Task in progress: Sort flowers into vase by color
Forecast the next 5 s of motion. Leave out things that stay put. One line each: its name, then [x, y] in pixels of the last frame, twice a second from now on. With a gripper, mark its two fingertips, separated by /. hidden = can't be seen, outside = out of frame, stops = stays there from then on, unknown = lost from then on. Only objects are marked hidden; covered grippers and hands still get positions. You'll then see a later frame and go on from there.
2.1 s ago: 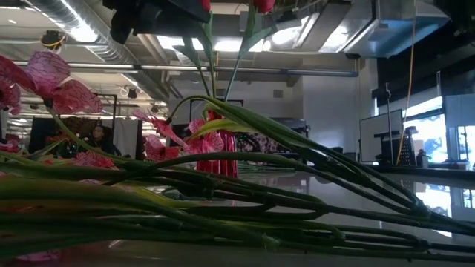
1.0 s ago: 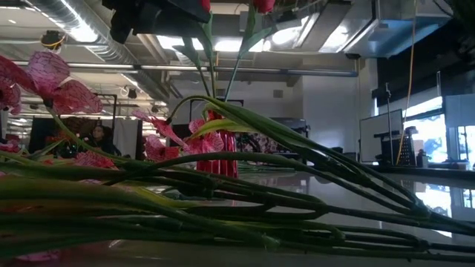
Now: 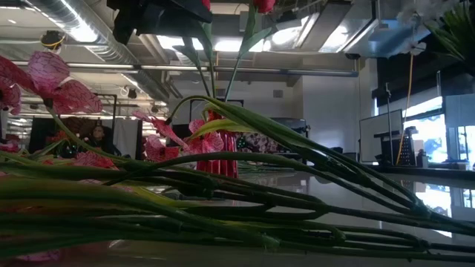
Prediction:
robot's left gripper: [203, 34]/[212, 21] [203, 34]/[212, 21] [203, 34]/[213, 21] [203, 32]/[212, 20] [203, 33]/[212, 21] [203, 32]/[212, 21] [210, 27]/[220, 13] [212, 18]/[222, 3] [209, 7]/outside [208, 10]/outside [207, 10]/outside
robot's right gripper: [474, 61]/[462, 76] outside/[469, 72] outside outside outside outside outside outside outside outside outside/[474, 76]

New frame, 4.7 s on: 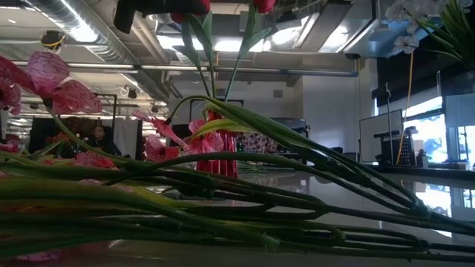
clear cut-glass vase: hidden hidden hidden hidden hidden [474, 147] [469, 149] [459, 150] [430, 151] [428, 151] [425, 151]
white flower sprig: [441, 27] [441, 27] [442, 29] [440, 30] [437, 31] [434, 31] [425, 33] [413, 36] [393, 36] [383, 37] [373, 39]
robot's left gripper: [207, 10]/outside [207, 10]/outside [207, 10]/outside [207, 10]/outside [207, 10]/outside [207, 10]/outside [207, 9]/outside [207, 8]/outside [204, 1]/outside [197, 39]/[207, 27] [184, 60]/[193, 50]
robot's right gripper: outside outside/[465, 77] outside/[463, 83] outside/[456, 74] [470, 63]/[467, 65] [462, 65]/[461, 66] [438, 53]/[437, 54] [417, 52]/[416, 53] [397, 58]/[396, 58] [403, 53]/[393, 62] [420, 19]/[398, 41]

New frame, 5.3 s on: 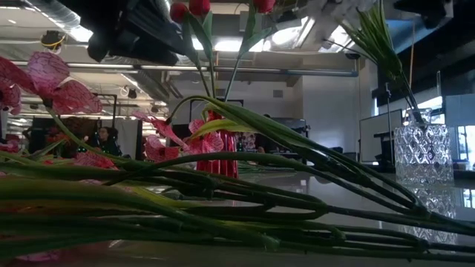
white flower sprig: [256, 165] [256, 165] [256, 165] [256, 165] [256, 165] [256, 165] [256, 165] [256, 165] [268, 163] [271, 163] [268, 142]
white flower sprig: [249, 166] [249, 166] [249, 166] [249, 166] [249, 166] [249, 166] [249, 166] [249, 166] [262, 165] [266, 165] [263, 143]
robot's left gripper: [177, 63]/[186, 53] [175, 59]/[184, 49] [180, 51]/[189, 39] [180, 48]/[190, 35] stops
robot's right gripper: outside/[390, 14] outside/[344, 10] [288, 25]/[293, 38] [272, 76]/[280, 84] [261, 116]/[266, 121] [254, 142]/[255, 142] [255, 173]/[255, 170] [264, 176]/[264, 176] [297, 164]/[296, 163] [265, 159]/[264, 160] [262, 181]/[260, 180]

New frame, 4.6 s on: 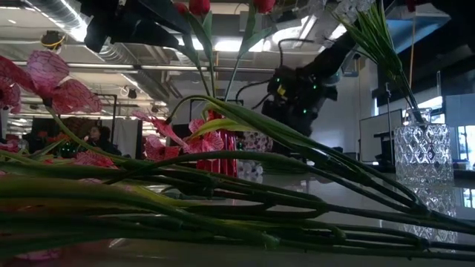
white flower sprig: [271, 163] [267, 137] [263, 111] [260, 85] [273, 142] [278, 165] [279, 164] [281, 145] [278, 68] [282, 44] [285, 21]
white flower sprig: [266, 165] [262, 138] [259, 112] [256, 85] [268, 143] [273, 166] [274, 166] [275, 148] [271, 77] [272, 56] [274, 34]
robot's right gripper: [265, 167]/[263, 167] [261, 180]/[259, 179] [242, 131]/[242, 131] [253, 92]/[253, 92] [290, 124]/[288, 125] [300, 141]/[296, 142] [296, 169]/[293, 168] [291, 160]/[290, 161] [278, 71]/[278, 72] [292, 41]/[292, 42] [292, 8]/[292, 8]

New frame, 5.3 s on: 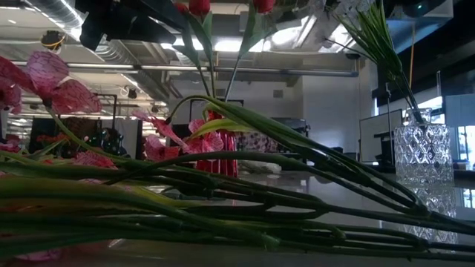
white flower sprig: [297, 4] hidden hidden [429, 19] [423, 19] [422, 15] hidden hidden hidden hidden hidden
robot's left gripper: [177, 41]/[187, 28] [176, 41]/[187, 28] [182, 48]/[194, 37] [187, 53]/[198, 44] [189, 57]/[201, 48] [202, 34]/[213, 23] outside outside outside outside outside

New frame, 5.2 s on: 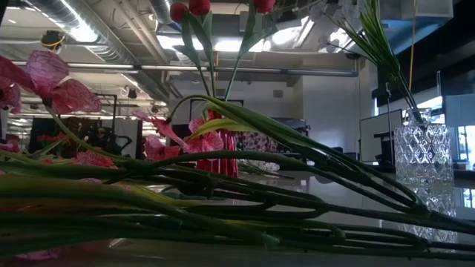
white flower sprig: [366, 42] [366, 42] [366, 42] [366, 42] [366, 42] [366, 42] [366, 42] [366, 42] [379, 39] [368, 41] [367, 43]
white flower sprig: hidden hidden hidden hidden hidden hidden hidden [416, 19] [407, 36] [401, 41] [401, 43]
robot's right gripper: outside outside outside outside outside outside outside [400, 37]/[400, 37] [395, 64]/[396, 66] [405, 45]/[410, 55] outside

